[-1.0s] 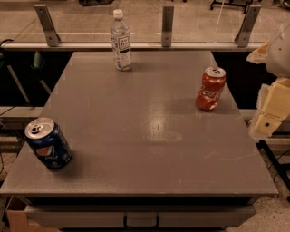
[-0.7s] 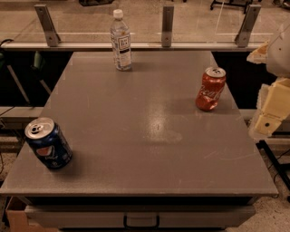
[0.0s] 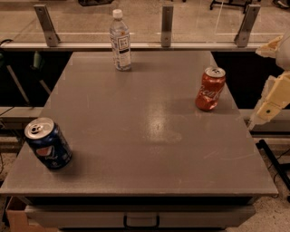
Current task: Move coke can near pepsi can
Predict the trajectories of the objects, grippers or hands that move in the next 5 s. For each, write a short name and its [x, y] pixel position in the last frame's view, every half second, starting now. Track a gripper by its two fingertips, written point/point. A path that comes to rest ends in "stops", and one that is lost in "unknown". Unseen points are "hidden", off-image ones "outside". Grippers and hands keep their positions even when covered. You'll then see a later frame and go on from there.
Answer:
red Coca-Cola can: [211, 89] [211, 89] [211, 89] [211, 89] [211, 84] [211, 78] [202, 81] [180, 88] [141, 98] [133, 100] [118, 102]
robot gripper: [253, 122]/[257, 52] [238, 116]/[244, 59] [224, 109]/[230, 66] [206, 106]/[214, 69] [198, 95]/[204, 68] [197, 82]/[200, 64] [188, 83]/[191, 67] [167, 89]/[168, 74] [128, 100]/[129, 83] [120, 102]/[121, 85] [105, 105]/[106, 87]

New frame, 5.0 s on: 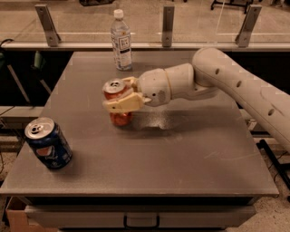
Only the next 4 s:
red Coca-Cola can: [118, 102] [86, 116] [79, 118] [79, 118] [81, 123] [83, 129] stops
robot gripper: [105, 105]/[106, 87] [70, 118]/[72, 100] [63, 120]/[65, 101] [66, 123]/[63, 100] [75, 132]/[64, 104] [84, 142]/[66, 108] [95, 137]/[77, 94] [114, 106]/[98, 47] [129, 77]/[116, 2]

